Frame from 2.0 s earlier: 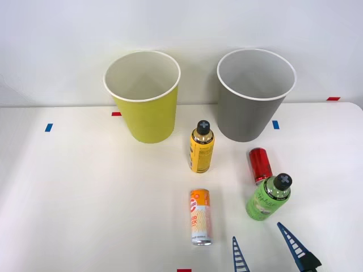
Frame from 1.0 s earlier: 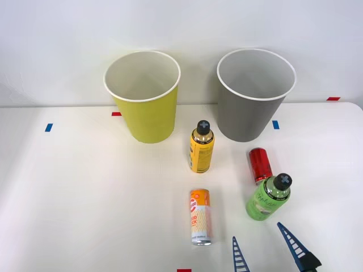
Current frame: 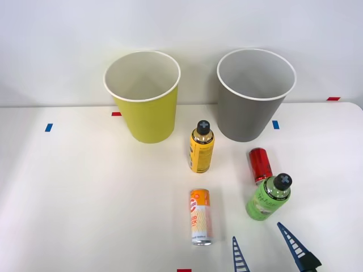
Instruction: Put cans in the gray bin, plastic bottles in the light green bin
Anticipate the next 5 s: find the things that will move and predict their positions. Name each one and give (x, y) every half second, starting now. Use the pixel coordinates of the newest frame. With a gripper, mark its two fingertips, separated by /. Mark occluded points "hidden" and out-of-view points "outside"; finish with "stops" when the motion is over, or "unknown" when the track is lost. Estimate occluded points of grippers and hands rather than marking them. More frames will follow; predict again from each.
robot's right gripper: (236, 239)/(278, 226) (236, 239)/(278, 226) (236, 239)/(278, 226) (236, 239)/(278, 226) (236, 239)/(278, 226) (243, 242)/(287, 234) (270, 232)/(316, 232) (261, 211)/(304, 209) (254, 194)/(294, 191) (248, 187)/(288, 182) (249, 183)/(288, 178)

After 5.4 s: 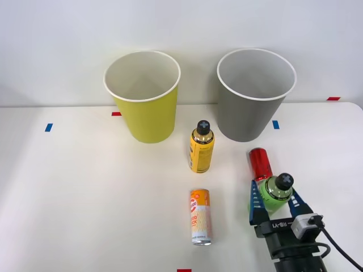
green plastic bottle: (271, 197) (267, 194) (269, 186) (248, 141) (227, 95) (206, 52) (168, 34) (146, 34) (142, 54) (145, 81) (148, 102)
robot's right gripper: (256, 181)/(279, 179) (261, 178)/(268, 177) (262, 168)/(270, 167) (264, 133)/(272, 131) (245, 73)/(253, 71) (195, 34)/(203, 32) (148, 6)/(156, 5) (132, 11)/(139, 10) (122, 17)/(135, 13) (106, 15)/(144, 1) (128, 17)/(168, 2)

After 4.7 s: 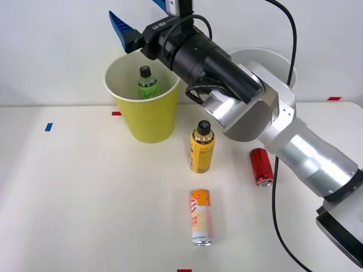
green plastic bottle: (149, 95) (146, 104) (144, 108) (148, 104) stops
robot's right gripper: (111, 12)/outside (150, 26)/(190, 12) (199, 60)/(240, 46) (251, 132)/(290, 122) (278, 170)/(316, 170) (283, 186)/(319, 189) (286, 195)/(323, 199) (274, 211)/(315, 210) (277, 235)/(324, 238) (274, 246)/(321, 250) (275, 248)/(321, 252)

